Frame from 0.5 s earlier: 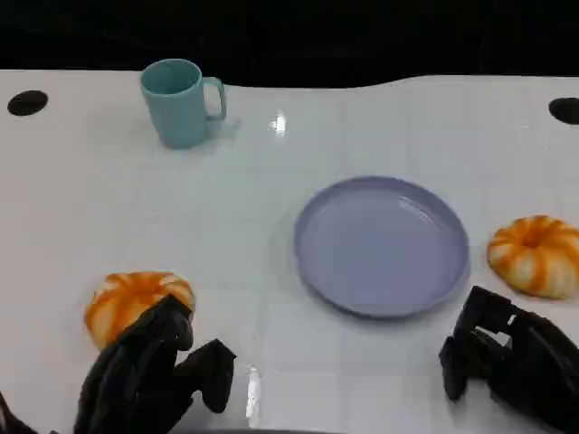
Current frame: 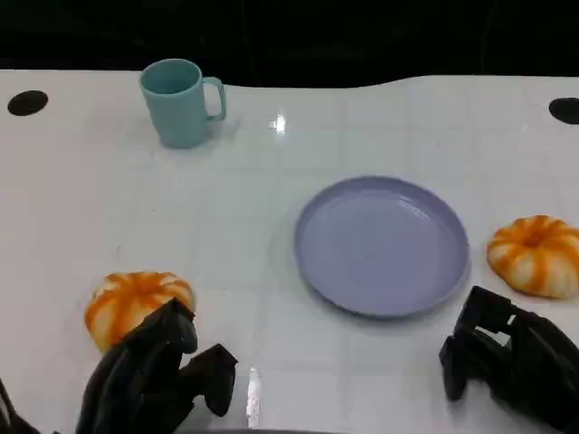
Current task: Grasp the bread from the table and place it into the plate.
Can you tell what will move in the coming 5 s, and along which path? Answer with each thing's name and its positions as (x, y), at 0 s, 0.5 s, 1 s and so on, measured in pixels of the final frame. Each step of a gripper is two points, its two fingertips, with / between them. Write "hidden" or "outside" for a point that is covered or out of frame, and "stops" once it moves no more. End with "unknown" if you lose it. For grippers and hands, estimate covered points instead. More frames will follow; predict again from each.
orange-striped bread roll: (139, 312) (139, 312) (139, 312) (139, 312) (139, 312) (140, 309) (142, 297) (144, 285) (208, 249) (286, 207) (333, 203)
left gripper: (220, 415)/(191, 351) (207, 396)/(196, 317) (194, 377)/(201, 283) (176, 362)/(201, 256) (144, 361)/(180, 260) (136, 347)/(174, 274) (143, 331)/(173, 272) (151, 316)/(171, 269) (208, 282)/(233, 237) (278, 243)/(311, 197) (322, 235)/(362, 183)

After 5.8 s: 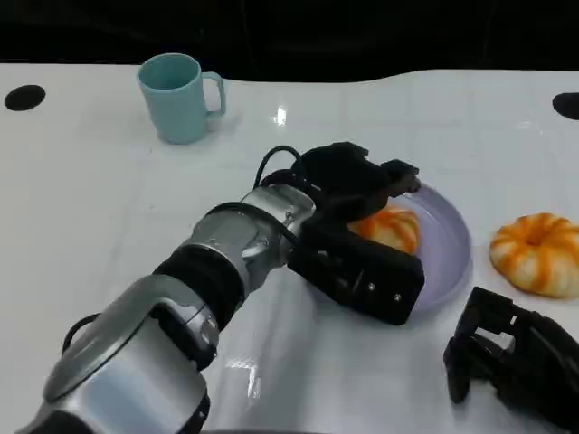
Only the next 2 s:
left gripper: (364, 254)/(417, 187) (350, 269)/(389, 188) (331, 286)/(351, 203) (290, 326)/(275, 278) (250, 386)/(214, 336)

